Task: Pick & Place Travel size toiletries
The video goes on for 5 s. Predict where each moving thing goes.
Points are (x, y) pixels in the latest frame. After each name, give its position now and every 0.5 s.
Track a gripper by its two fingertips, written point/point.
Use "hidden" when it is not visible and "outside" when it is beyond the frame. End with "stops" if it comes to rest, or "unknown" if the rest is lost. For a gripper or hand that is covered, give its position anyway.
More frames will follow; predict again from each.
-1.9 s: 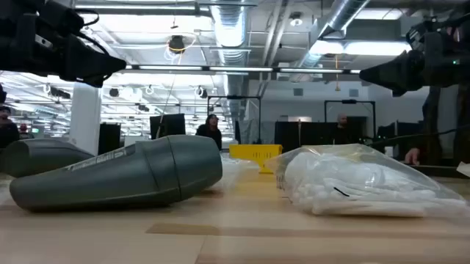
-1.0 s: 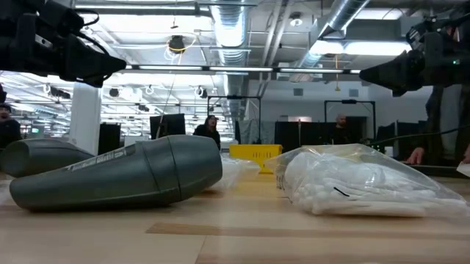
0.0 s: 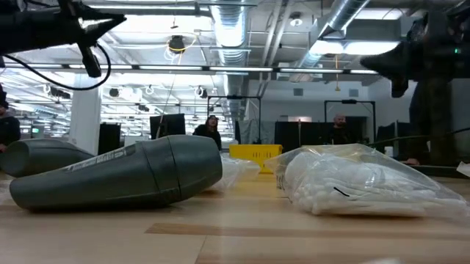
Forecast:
small clear bag of white toiletries: (469, 170) (469, 170) (469, 170) (469, 170) (469, 170) (468, 170) (468, 172) hidden (379, 41) (348, 71) (327, 116)
robot's left gripper: (126, 16)/(126, 16) outside outside outside outside stops
robot's right gripper: (357, 64)/(357, 64) (369, 13)/(369, 13) outside/(354, 0) outside outside outside outside outside outside (324, 67)/(324, 67) (321, 114)/(321, 114)

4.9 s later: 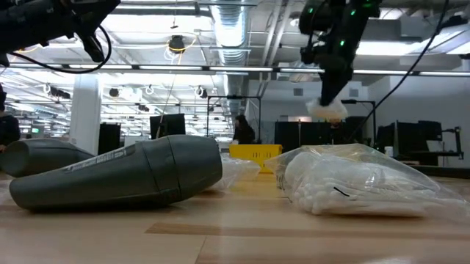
small clear bag of white toiletries: (327, 110) (329, 139) hidden hidden hidden hidden hidden hidden hidden hidden hidden
clear bag of cotton swabs: (361, 182) (361, 182) (361, 182) (361, 182) (361, 182) (361, 182) (363, 178) (345, 126) (313, 70) (305, 66) (315, 103)
robot's right gripper: (321, 107)/(321, 107) (322, 136)/(322, 136) (324, 131)/(326, 133) (337, 22)/(329, 49) (416, 31)/(373, 69) (390, 113)/(333, 146) (380, 196)/(344, 193) (351, 139)/(344, 142) (305, 55)/(303, 60) (301, 67)/(301, 67) (309, 106)/(310, 106)

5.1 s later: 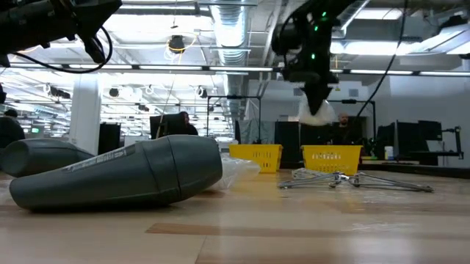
clear bag of cotton swabs: (316, 111) (319, 124) (322, 137) (325, 150) stops
printed clear plastic toiletry bag: (214, 172) (214, 172) (214, 172) (214, 172) (214, 172) (214, 172) (214, 172) (213, 172) (211, 172) (210, 167) (194, 132)
robot's right gripper: (312, 115)/(314, 115) (316, 127)/(319, 126) (313, 111)/(321, 115) (281, 33)/(283, 49) (255, 67)/(255, 87) (256, 128)/(253, 140) (239, 162)/(242, 167) (239, 175)/(242, 177) (241, 186)/(243, 186) (242, 183)/(242, 183) (222, 134)/(222, 134)

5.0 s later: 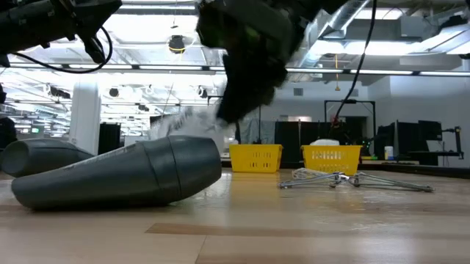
printed clear plastic toiletry bag: (194, 132) (228, 59) (308, 81) (317, 102) (325, 123) (332, 140) stops
robot's left gripper: (122, 2)/(121, 1) (122, 2)/(121, 1) (122, 2)/(121, 1) (122, 2)/(121, 1) (122, 2)/(121, 1) (122, 2)/(121, 1) (126, 4)/outside (176, 12)/(174, 3) (218, 41)/(219, 34) (225, 87)/(225, 83) (227, 101)/(226, 97)
robot's right gripper: (222, 134)/(222, 134) (242, 58)/(242, 58) (314, 73)/(314, 73) (338, 110)/(338, 110) (335, 130)/(335, 130) (339, 134)/(339, 133) (317, 85)/(322, 88) outside outside outside outside

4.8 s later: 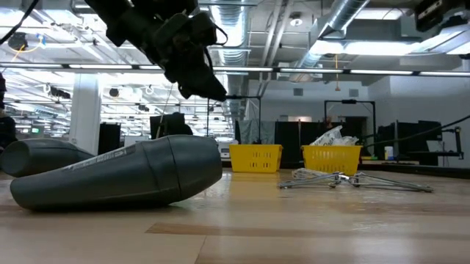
robot's left gripper: (227, 100)/(227, 96) (228, 106)/(227, 103) (239, 73)/(242, 66) (241, 23)/(244, 18) outside (233, 54)/(235, 51) (199, 137)/(221, 130) (190, 161)/(216, 160) (180, 188)/(206, 191) (201, 175)/(206, 175) (220, 146)/(223, 145)
robot's right gripper: outside (436, 22)/(436, 22) (438, 26)/(438, 26) stops

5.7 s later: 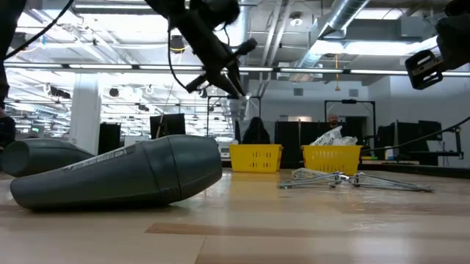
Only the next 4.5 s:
small metal grooming tool: (239, 94) (243, 116) (246, 139) hidden hidden hidden hidden hidden hidden hidden
silver nail clipper: (311, 181) (311, 181) (311, 181) (311, 181) (311, 181) (311, 181) (310, 181) (305, 169) (293, 85) (257, 103)
robot's left gripper: (244, 99)/(245, 98) (248, 140)/(249, 139) (249, 145)/(255, 142) (271, 77)/(281, 64) (316, 42)/(326, 23) (324, 162)/(344, 166) (317, 195)/(331, 201) (318, 189)/(321, 190) (305, 86)/(308, 85) (265, 103)/(268, 103)

